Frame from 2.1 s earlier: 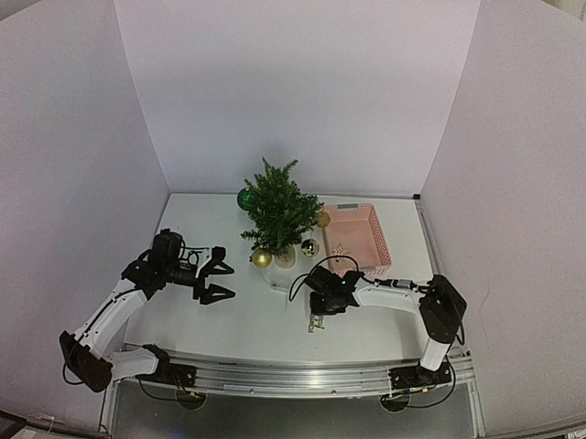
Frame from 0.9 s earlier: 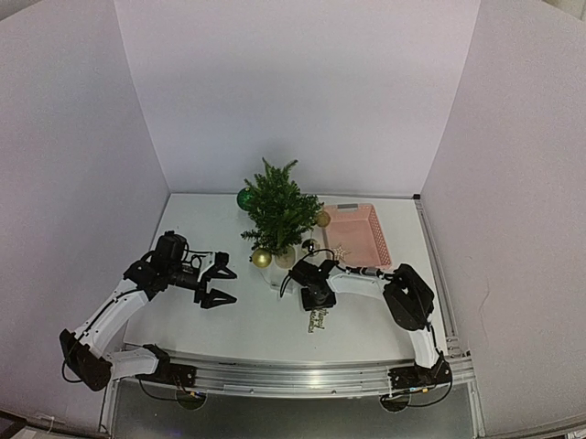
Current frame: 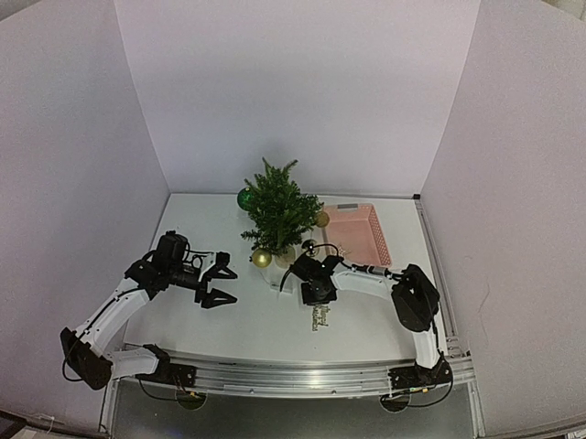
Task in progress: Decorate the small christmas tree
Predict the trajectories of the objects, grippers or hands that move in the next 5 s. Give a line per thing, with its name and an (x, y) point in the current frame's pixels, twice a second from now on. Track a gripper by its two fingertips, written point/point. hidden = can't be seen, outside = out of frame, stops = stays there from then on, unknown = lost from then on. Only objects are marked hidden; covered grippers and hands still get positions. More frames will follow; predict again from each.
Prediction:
right gripper: (315, 301)/(320, 300) (312, 305)/(325, 305) (310, 309)/(328, 311) (314, 312)/(326, 313) (317, 311)/(323, 313) (316, 310)/(322, 310) (316, 310)/(322, 311) (315, 310)/(321, 311) (315, 309)/(320, 310) (315, 308)/(321, 308) (313, 315)/(325, 311)

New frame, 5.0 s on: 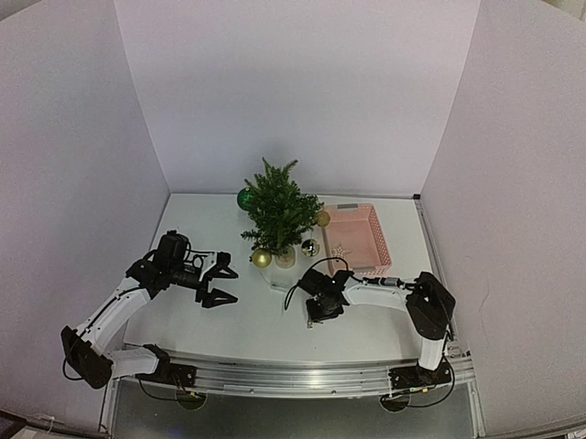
gold Merry Christmas sign: (315, 312) (323, 321) (331, 330) (330, 333) (329, 337) (329, 340) (330, 340) (328, 339) (324, 341) (321, 342) (318, 343)
right gripper: (313, 315)/(325, 311) (316, 318)/(328, 312) (320, 322)/(331, 314) (323, 325)/(334, 319) (327, 329)/(337, 325) (331, 332)/(341, 331) (331, 335)/(339, 334) (331, 334)/(336, 334) (326, 332)/(333, 332) (323, 329)/(335, 329) (317, 332)/(330, 331)

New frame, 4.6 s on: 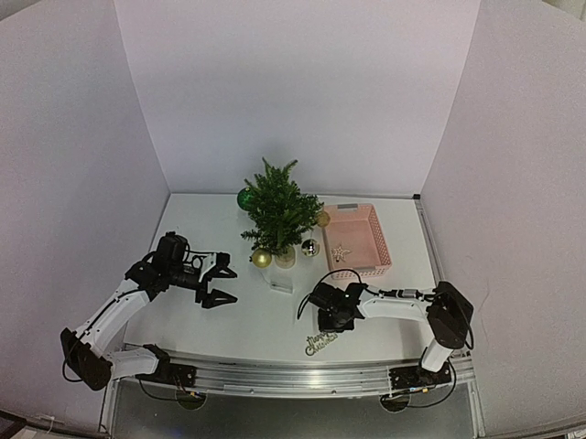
gold Merry Christmas sign: (320, 342) (317, 344) (313, 345) stops
left gripper: (237, 275)/(237, 299) (237, 276)/(238, 299) (238, 276)/(239, 299) (238, 275)/(240, 297) (232, 266)/(236, 283) (206, 256)/(206, 260) (179, 255)/(184, 260) (181, 255)/(188, 259) (186, 250)/(192, 255) (190, 246)/(196, 253) (191, 247)/(197, 253)
right gripper: (322, 328)/(335, 328) (315, 333)/(328, 332) (307, 337)/(321, 336) (300, 339)/(316, 336) (314, 315)/(333, 309) (383, 267)/(392, 251) (395, 259)/(403, 243) (383, 241)/(391, 226) (359, 245)/(367, 233) (340, 249)/(347, 240) (336, 252)/(345, 244)

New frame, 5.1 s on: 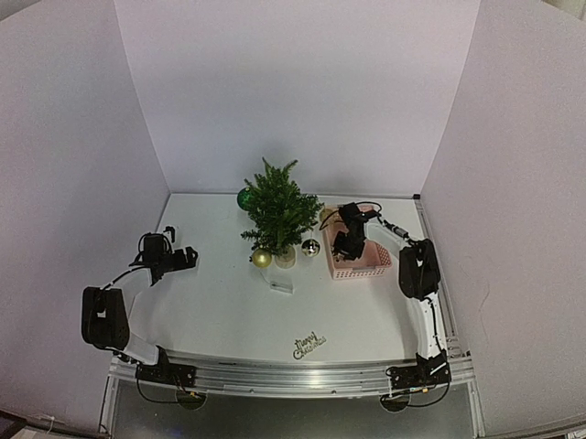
gold star tree topper: (340, 252) (344, 253) (348, 255) (351, 256) (354, 256) (357, 250) (363, 191) (295, 175) (244, 188) (241, 188) (255, 178)
left gripper: (191, 247)/(198, 253) (189, 245)/(195, 252) (189, 245)/(195, 252) (189, 244)/(196, 252) (189, 243)/(196, 250) (189, 236)/(197, 241) (187, 208)/(200, 217) (215, 192)/(226, 213) (236, 186)/(241, 202) (242, 193)/(243, 198) (255, 183)/(256, 187)
right gripper: (335, 253)/(345, 246) (341, 256)/(348, 253) (344, 257)/(350, 255) (347, 257)/(353, 256) (350, 257)/(355, 256) (354, 252)/(358, 251) (359, 196)/(363, 195) (293, 184)/(297, 182) (245, 194)/(249, 192) (242, 194)/(246, 192) (266, 193)/(272, 190)

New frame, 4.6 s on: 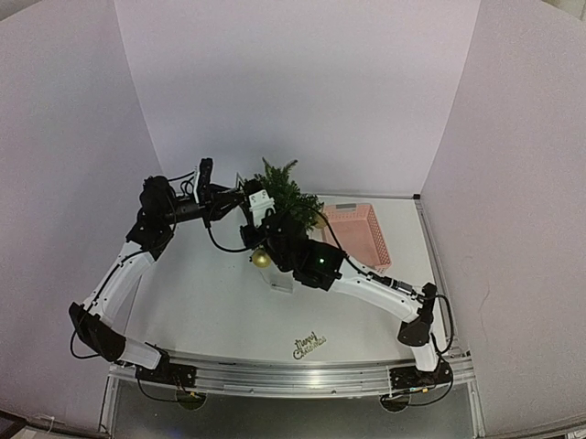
gold star tree topper: (241, 187) (257, 177) (273, 166) (282, 160) (285, 159) (284, 162) (284, 167) (285, 171) stops
left gripper: (243, 194)/(244, 198) (257, 182)/(258, 185) (272, 169)/(272, 172) (280, 163)/(280, 166) (283, 162)/(283, 165) (283, 164)/(283, 166) (283, 170)/(283, 173) (285, 174)/(285, 177) (270, 166)/(272, 184) (233, 155)/(240, 183) (190, 211)/(208, 220)
right gripper: (242, 194)/(246, 192) (270, 193)/(276, 190) (298, 192)/(306, 188) (312, 193)/(320, 188) (313, 196)/(321, 190) (313, 198)/(321, 193) (317, 199)/(325, 194) (317, 200)/(325, 195) (319, 202)/(327, 197) (346, 205)/(354, 199) (407, 256)/(416, 240)

